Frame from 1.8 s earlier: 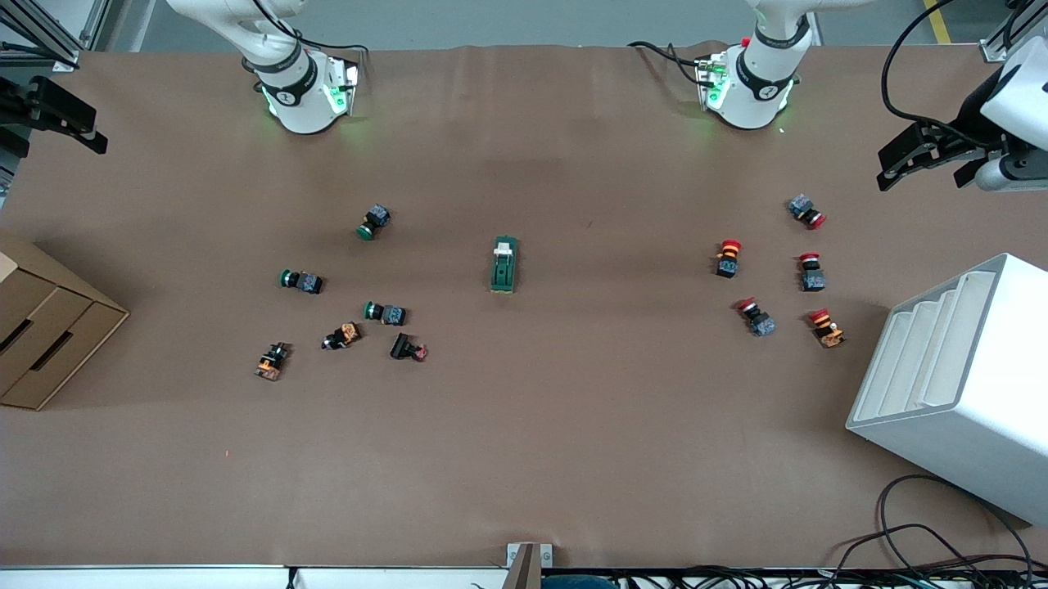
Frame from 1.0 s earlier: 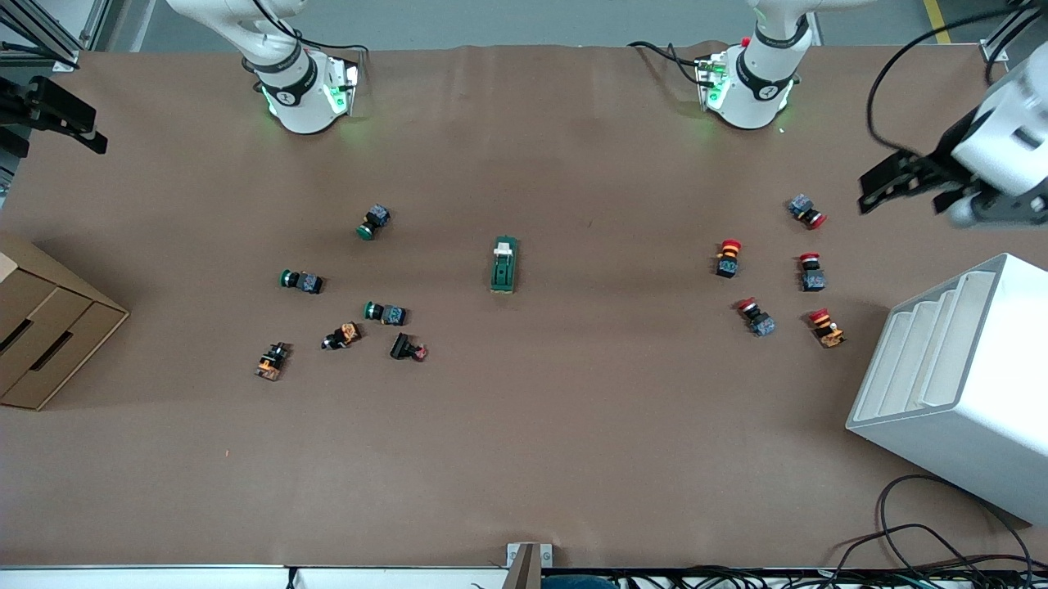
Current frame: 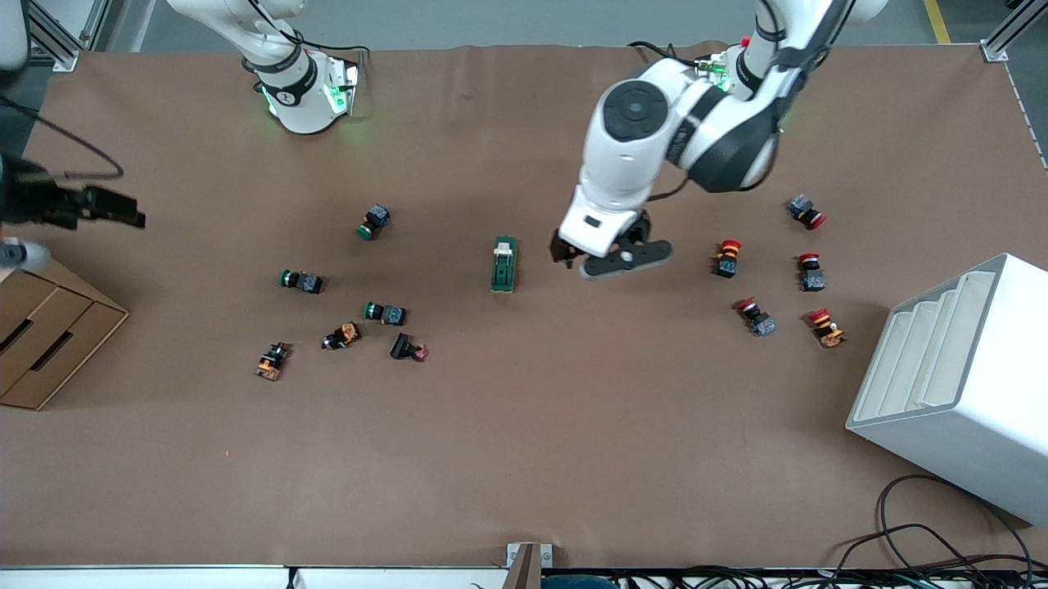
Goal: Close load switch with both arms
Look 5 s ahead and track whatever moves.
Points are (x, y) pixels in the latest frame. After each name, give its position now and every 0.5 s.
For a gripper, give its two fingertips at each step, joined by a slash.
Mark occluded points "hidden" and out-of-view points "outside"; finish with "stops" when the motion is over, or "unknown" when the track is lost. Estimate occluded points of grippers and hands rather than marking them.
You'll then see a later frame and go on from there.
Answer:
robot's left gripper: (569, 264)/(619, 252) (534, 257)/(579, 245) (512, 242)/(554, 236) (491, 243)/(531, 240) stops
robot's right gripper: (77, 222)/(141, 220) (87, 255)/(146, 256) (178, 251)/(230, 271) (289, 266)/(330, 297) (364, 275)/(399, 308) (434, 262)/(462, 297) (469, 252)/(496, 283) (482, 245)/(507, 273) (495, 244)/(520, 270) stops

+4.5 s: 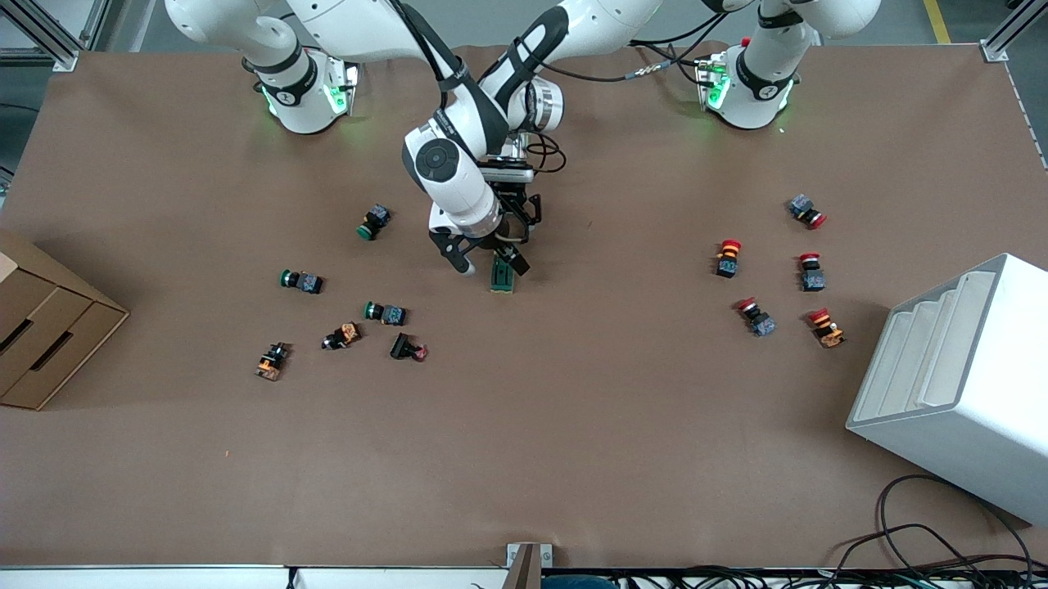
robot's right gripper: (498, 245)/(523, 271) (500, 245)/(524, 272) (501, 245)/(524, 274) (502, 250)/(525, 280) (501, 260)/(524, 290) (506, 267)/(528, 298) (494, 277)/(518, 308) (497, 284)/(521, 314) (499, 283)/(523, 313) (497, 285)/(522, 315) (473, 293)/(503, 322)

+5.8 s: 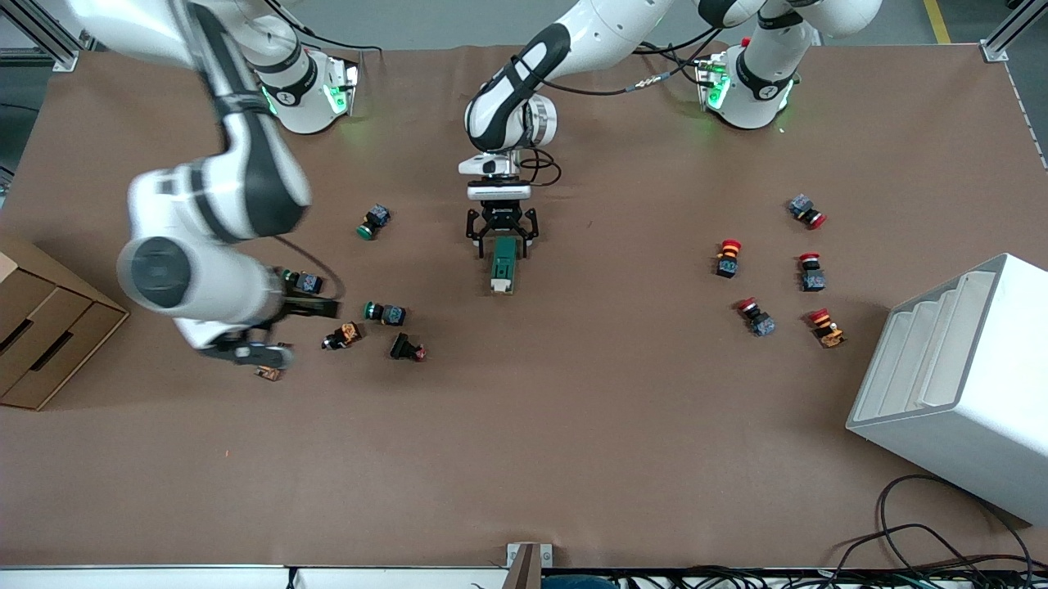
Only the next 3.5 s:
robot's left gripper: (484, 259)/(524, 258) (454, 259)/(498, 254) (473, 273)/(519, 258) (564, 315)/(617, 293) (700, 338)/(758, 315) (803, 262)/(870, 252) (824, 192)/(893, 189) (856, 175)/(923, 171)
robot's right gripper: (276, 302)/(327, 310) (125, 273)/(184, 273) (49, 248)/(116, 250) (64, 244)/(131, 243) (78, 241)/(143, 238) (56, 217)/(124, 213) (42, 178)/(113, 175) (40, 167)/(112, 164)

